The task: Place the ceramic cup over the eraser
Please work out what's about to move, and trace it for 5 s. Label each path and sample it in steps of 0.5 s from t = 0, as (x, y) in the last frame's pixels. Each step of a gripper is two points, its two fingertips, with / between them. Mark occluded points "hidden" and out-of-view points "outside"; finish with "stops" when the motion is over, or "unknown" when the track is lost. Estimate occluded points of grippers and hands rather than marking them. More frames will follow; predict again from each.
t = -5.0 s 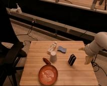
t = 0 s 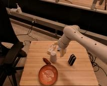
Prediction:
white ceramic cup: (53, 57) (53, 57) (53, 56) (53, 55) (53, 55) (53, 54) (53, 53) (53, 53) (53, 52) (53, 51) (54, 51)
robot's right gripper: (61, 57)/(55, 47) (61, 57)/(55, 47) (59, 58)/(53, 48) (56, 58)/(50, 49) (56, 58)/(50, 49) (56, 59)/(50, 50) (55, 59)/(49, 51) (54, 59)/(50, 53) (53, 57)/(50, 54) (53, 53)/(52, 52) (53, 51)/(53, 50)

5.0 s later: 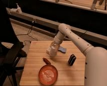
white ceramic cup: (54, 51) (55, 50) (57, 50) (59, 50) (60, 49) (62, 49) (64, 48) (65, 48) (67, 48) (69, 47) (70, 47)
robot's right gripper: (53, 51)/(53, 50) (54, 47)/(53, 46) (55, 47)/(54, 46) (57, 47)/(56, 46) (58, 47)/(57, 46) (59, 48)/(59, 47) (62, 48)/(61, 47) (64, 48)/(63, 47) (66, 47)/(65, 45) (71, 45)/(69, 43) (71, 47)/(70, 45)

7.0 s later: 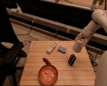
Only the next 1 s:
white ceramic cup: (78, 46) (80, 50) (79, 52)
robot's right gripper: (79, 46)/(77, 45) (81, 50)/(79, 48) (81, 52)/(79, 51)

